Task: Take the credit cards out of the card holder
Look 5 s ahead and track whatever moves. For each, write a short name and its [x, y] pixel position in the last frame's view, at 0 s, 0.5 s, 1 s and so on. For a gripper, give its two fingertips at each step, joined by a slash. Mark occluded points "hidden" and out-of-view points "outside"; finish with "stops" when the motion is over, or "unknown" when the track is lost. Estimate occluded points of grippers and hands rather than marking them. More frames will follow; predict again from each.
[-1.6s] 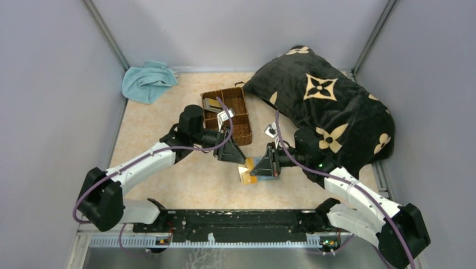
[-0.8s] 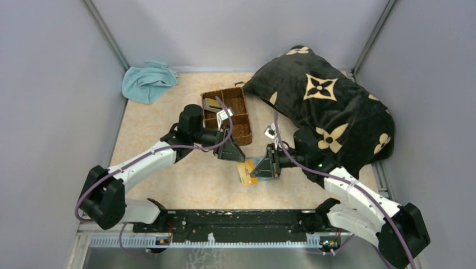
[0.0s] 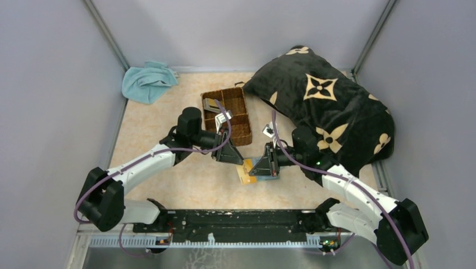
orange-yellow credit card: [246, 172] [246, 163] [245, 153] [245, 144] [232, 126] [218, 107] [212, 100] [213, 104] stops
robot's left gripper: [244, 161]/[243, 163] [244, 162]/[243, 163] [244, 162]/[244, 162] [240, 136]/[240, 136] [203, 89]/[203, 89] [202, 88]/[202, 88] [209, 95]/[209, 95] [208, 98]/[210, 96] [203, 100]/[205, 99] [225, 155]/[228, 155] [206, 156]/[209, 155]
robot's right gripper: [249, 173]/[249, 173] [248, 173]/[248, 173] [248, 173]/[249, 172] [257, 155]/[264, 152] [259, 154]/[267, 152] [259, 157]/[266, 154] [258, 155]/[266, 153] [258, 157]/[265, 155] [264, 155]/[266, 154] [249, 171]/[262, 166] [239, 170]/[254, 164]

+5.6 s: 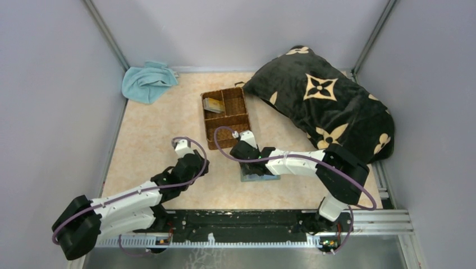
robot's left gripper: [204, 162]/[207, 161] [207, 162]/[210, 161] [229, 161]/[232, 160] [251, 164]/[253, 163] [260, 161]/[262, 161] [262, 161]/[265, 161] [238, 162]/[241, 162] [230, 164]/[232, 163] [227, 167]/[229, 167] stops
robot's right gripper: [246, 168]/[254, 165] [253, 166]/[253, 166] [258, 162]/[259, 162] [256, 162]/[257, 162] [259, 156]/[263, 157] [265, 152]/[268, 152] [253, 168]/[263, 166] [246, 169]/[257, 165] stops

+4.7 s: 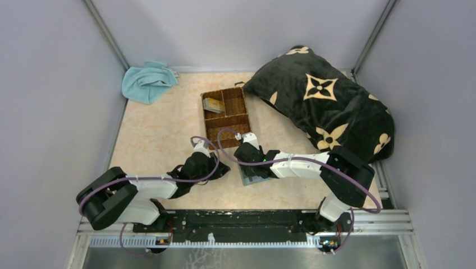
blue-green card holder: [260, 171] [257, 171] [251, 174] stops
robot's left gripper: [226, 168]/[229, 167] [227, 168]/[229, 168] [230, 168]/[232, 167] [225, 161]/[231, 160] [221, 161]/[229, 158] [220, 162]/[227, 159] [231, 166]/[231, 166] [233, 172]/[233, 172] stops
robot's right gripper: [246, 171]/[256, 167] [244, 170]/[254, 167] [244, 172]/[252, 170] [252, 164]/[254, 164] [253, 183]/[253, 183] [247, 182]/[247, 182] [250, 163]/[250, 163] [250, 167]/[250, 167] stops

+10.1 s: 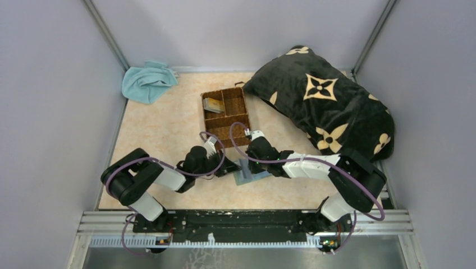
robot's left gripper: [241, 168]/[241, 168] [246, 162]/[246, 162] [247, 163]/[247, 163] [248, 162]/[248, 162] [251, 163]/[251, 163] [252, 164]/[252, 164] [252, 165]/[252, 165] [257, 165]/[257, 165] [260, 166]/[260, 166] stops
robot's right gripper: [248, 167]/[248, 167] [250, 167]/[250, 167] [254, 163]/[255, 163] [255, 164]/[262, 162] [254, 159]/[266, 157] [252, 162]/[264, 160] [252, 163]/[264, 161] [258, 153]/[270, 153] [260, 161]/[269, 160] [267, 165]/[268, 165] [266, 166]/[273, 166]

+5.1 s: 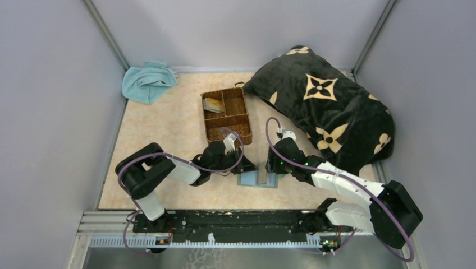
gold card with dark stripe: [262, 173] [264, 175] [264, 175] [264, 175] [265, 175] [265, 175] [264, 175] [263, 175] hidden hidden [248, 175]
robot's left gripper: [258, 168]/[258, 168] [257, 170]/[257, 170] [253, 171]/[253, 171] [254, 175]/[254, 175] [255, 176]/[255, 176] [256, 176]/[256, 176] [256, 177]/[256, 177] [256, 177]/[256, 177] [257, 177]/[257, 177] [255, 178]/[255, 178] [245, 177]/[245, 177]
robot's right gripper: [266, 166]/[276, 166] [267, 167]/[273, 167] [266, 171]/[268, 171] [260, 169]/[268, 169] [263, 170]/[271, 171] [261, 170]/[269, 170] [259, 170]/[267, 170] [256, 172]/[264, 171] [252, 178]/[260, 177] stops

